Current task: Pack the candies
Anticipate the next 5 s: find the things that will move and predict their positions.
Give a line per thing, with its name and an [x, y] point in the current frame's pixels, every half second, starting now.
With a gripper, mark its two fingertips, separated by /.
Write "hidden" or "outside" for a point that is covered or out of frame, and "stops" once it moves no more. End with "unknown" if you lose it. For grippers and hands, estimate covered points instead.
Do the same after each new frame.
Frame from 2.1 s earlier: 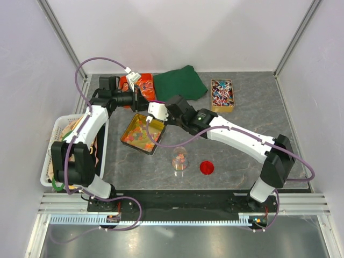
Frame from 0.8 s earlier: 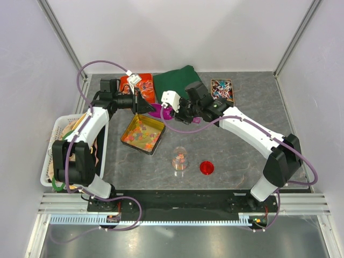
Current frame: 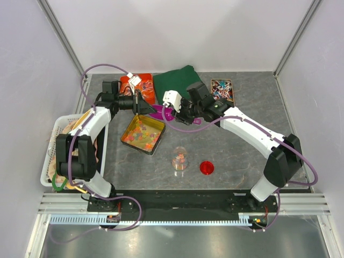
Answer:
magenta plastic scoop: [170, 115] [171, 117] [171, 118] [170, 118] [170, 117] [169, 118] [168, 119] [167, 120] [166, 122] [166, 128] [170, 123]
robot's left gripper: [157, 112]/[157, 112] [158, 115]/[158, 115] [158, 115]/[158, 115] [157, 115]/[157, 115] [157, 115]/[157, 115] [156, 116]/[156, 116] [156, 116]/[156, 116] [156, 115]/[156, 115] [156, 116]/[156, 116] [146, 111]/[147, 111] [132, 107]/[139, 108]
robot's right gripper: [176, 120]/[178, 114] [176, 122]/[177, 117] [175, 122]/[176, 116] [174, 123]/[175, 117] [174, 122]/[175, 117] [172, 123]/[173, 118] [173, 123]/[173, 118] [172, 123]/[173, 119] [172, 124]/[173, 119] [172, 132]/[172, 127] [176, 127]/[176, 122]

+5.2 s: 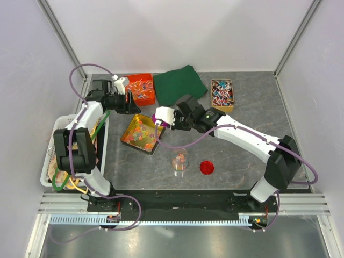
gold candy tin: [143, 134] [143, 134] [143, 134] [142, 134] [141, 135] [144, 131] [147, 127] [147, 127] [147, 129] [149, 131] [151, 134]
magenta plastic scoop: [171, 121] [174, 116] [174, 116] [174, 116] [174, 119] [167, 121] [167, 118] [163, 115] [162, 112] [163, 108] [171, 101]
robot's left gripper: [133, 110]/[140, 111] [128, 116]/[136, 118] [129, 122]/[135, 124] [132, 123]/[135, 124] [134, 123]/[134, 123] [139, 116]/[139, 116] [138, 115]/[138, 115] [133, 112]/[133, 112] [135, 112]/[135, 112] [138, 118]/[138, 118] [147, 121]/[147, 121]
robot's right gripper: [178, 124]/[179, 119] [182, 119]/[182, 114] [182, 119]/[182, 114] [181, 119]/[182, 114] [183, 121]/[184, 117] [173, 123]/[172, 118] [172, 118]/[169, 114] [170, 116]/[167, 112] [165, 113]/[162, 110] [168, 109]/[165, 105] [171, 104]/[169, 99]

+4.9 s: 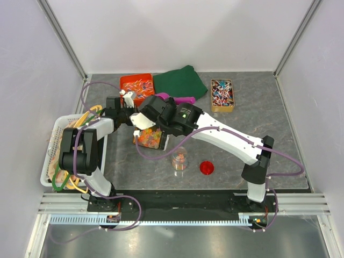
gold candy tin: [152, 134] [151, 133] [147, 126] stops
magenta plastic scoop: [171, 101] [172, 104] [171, 110] [164, 119] [158, 126] [158, 127] [159, 128] [159, 127] [159, 124] [160, 120] [157, 123]
robot's left gripper: [145, 121]/[145, 121] [148, 121]/[148, 121] [137, 119]/[137, 119] [133, 119]/[133, 119] stops
robot's right gripper: [171, 103]/[169, 99] [171, 106]/[169, 101] [173, 113]/[171, 109] [167, 123]/[164, 120] [166, 125]/[163, 121] [162, 124]/[159, 121] [164, 132]/[161, 129] [160, 132]/[158, 129] [162, 118]/[160, 114] [167, 116]/[165, 112] [160, 124]/[157, 121]

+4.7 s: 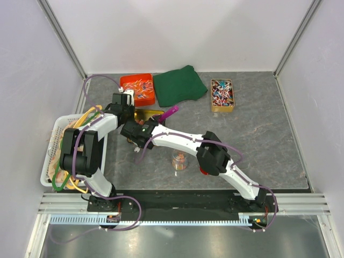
magenta plastic scoop: [160, 119] [156, 125] [152, 130] [150, 134] [148, 136] hidden [148, 139] [149, 138] hidden hidden hidden
robot's right gripper: [164, 119]/[161, 116] [160, 125]/[156, 122] [156, 131]/[153, 128] [153, 136]/[151, 132] [151, 140]/[150, 136] [151, 141]/[150, 137] [151, 142]/[151, 138] [152, 141]/[153, 137] [154, 140]/[154, 136] stops

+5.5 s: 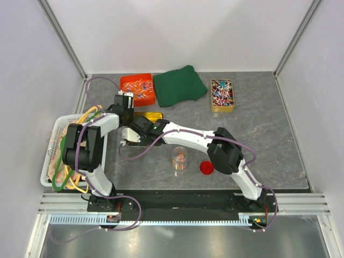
magenta plastic scoop: hidden hidden hidden hidden hidden [155, 136] [155, 133] [158, 130] [165, 127] [171, 121] [179, 114]
robot's right gripper: [155, 138]/[155, 134] [155, 138]/[155, 134] [157, 140]/[157, 135] [157, 139]/[157, 135] [157, 140]/[158, 136] [160, 140]/[160, 136] [160, 133]/[161, 129] [164, 132]/[165, 128] [168, 130]/[170, 126] [180, 122]/[181, 118] [185, 117]/[186, 113]

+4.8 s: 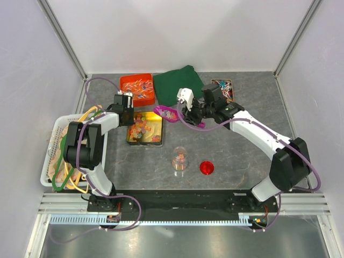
magenta plastic scoop: [175, 116] [186, 113] [199, 132] [205, 148] [206, 149] [206, 148] [204, 148] [201, 149] [198, 149] [196, 148] hidden
robot's right gripper: [182, 120]/[183, 116] [193, 117]/[194, 113] [206, 136]/[207, 131] [211, 151]/[211, 146] [212, 150]/[211, 146] [212, 148]/[211, 143] [211, 148]/[210, 143] [210, 146]/[208, 142] [208, 145]/[207, 140] [207, 144]/[205, 139] [206, 140]/[204, 135]

